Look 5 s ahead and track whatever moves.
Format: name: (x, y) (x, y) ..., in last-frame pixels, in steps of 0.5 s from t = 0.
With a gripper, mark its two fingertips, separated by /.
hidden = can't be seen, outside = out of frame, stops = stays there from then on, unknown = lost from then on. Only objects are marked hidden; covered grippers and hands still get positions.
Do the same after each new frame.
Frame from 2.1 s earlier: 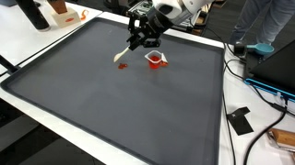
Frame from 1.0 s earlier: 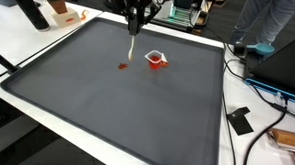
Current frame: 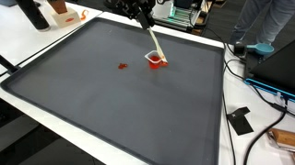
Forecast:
cream plastic spoon: (156, 42) (162, 43) (165, 45) (167, 46) (167, 47) (166, 48) (161, 46) (151, 39) (140, 33) (130, 28) (125, 26)
gripper: (147, 29)/(152, 27) (153, 32)/(158, 29) (155, 35)/(159, 33) (157, 36)/(162, 33) (158, 37)/(163, 35) (157, 38)/(161, 35) (153, 36)/(158, 34) (146, 31)/(150, 28) (135, 20)/(140, 18) (124, 12)/(129, 12) (119, 8)/(125, 9)

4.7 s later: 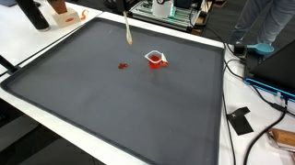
cream plastic spoon: (127, 27) (124, 26) (124, 26) (138, 30) (144, 37) (149, 45) (150, 47) (151, 49) (153, 51) (153, 53) (153, 54)
gripper: (121, 10)/(127, 11) (119, 8)/(125, 9) (119, 8)/(125, 9) (132, 14)/(138, 14) (142, 26)/(147, 26) (147, 31)/(151, 32) (150, 34)/(154, 35) (150, 36)/(154, 38) (152, 39)/(156, 41) (154, 41)/(158, 43) (152, 43)/(156, 44)

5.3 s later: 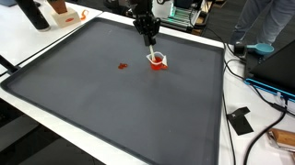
cream plastic spoon: (153, 55) (152, 55) (153, 55) (153, 55) (154, 56) (155, 56) (155, 55) (156, 55) (156, 56) (158, 57) (161, 57)
plastic cup of red jelly: (157, 61) (156, 61) (157, 61) (158, 62) (160, 62) (161, 62) (163, 63) (164, 63) (163, 64) (165, 64) (168, 65)
chunk of red jelly: (157, 61) (157, 61) (158, 61) (159, 61) (160, 62) (161, 62) (163, 62) (164, 63) (164, 63) (166, 64) (170, 64)
gripper: (150, 44)/(154, 45) (149, 45)/(153, 45) (149, 45)/(153, 45) (150, 44)/(153, 43) (151, 44)/(154, 44) (150, 46)/(154, 46) (151, 47)/(154, 45) (151, 46)/(154, 44) (150, 48)/(154, 46) (152, 49)/(155, 48) (155, 49)/(158, 47)

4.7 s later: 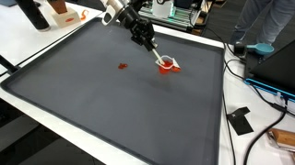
cream plastic spoon: (159, 58) (163, 56) (164, 57) (165, 57) (165, 56) (166, 55) (165, 55) (165, 54) (161, 45) (157, 35) (152, 25)
plastic cup of red jelly: (166, 65) (170, 65) (171, 65) stops
chunk of red jelly: (167, 64) (172, 64) (172, 64) (174, 63) (174, 63) (176, 63) (175, 62) (175, 61) (172, 52) (169, 42) (164, 32)
gripper: (153, 50)/(156, 48) (156, 49)/(159, 46) (157, 49)/(160, 47) (158, 50)/(161, 47) (158, 49)/(160, 46) (159, 48)/(161, 46) (158, 48)/(159, 45) (158, 46)/(159, 44) (156, 42)/(157, 39) (151, 34)/(152, 30) (144, 20)/(144, 15)

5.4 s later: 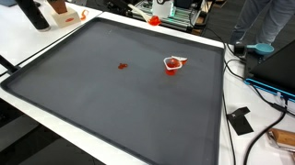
cream plastic spoon: (142, 14) (132, 6) (128, 8) (127, 18) (126, 25) (128, 27) (131, 27) (136, 27) (136, 28) (137, 30) (140, 35)
chunk of red jelly: (154, 21) (144, 14) (139, 18) (142, 41) (146, 61) (147, 66) stops
gripper: (134, 9)/(134, 3) outside outside (120, 8)/(122, 5) (120, 14)/(122, 13) (121, 16)/(124, 16) (128, 12)/(132, 13) (133, 10)/(138, 13) (133, 11)/(138, 14) (140, 12)/(145, 17) (147, 21)/(151, 27)

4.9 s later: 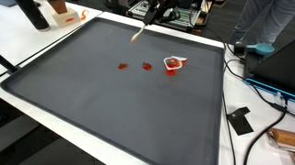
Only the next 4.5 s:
cream plastic spoon: (139, 32) (141, 42) (138, 45) (136, 47) (134, 50) (128, 50) (124, 45) (123, 38) (130, 31) (131, 31)
gripper: (146, 17)/(150, 23) (150, 30)/(153, 36) (151, 38)/(152, 44) (148, 41)/(149, 47) (144, 41)/(146, 47) (138, 39)/(141, 45) (131, 31)/(135, 38) (126, 19)/(131, 25) (129, 10)/(135, 14) (130, 10)/(136, 14)

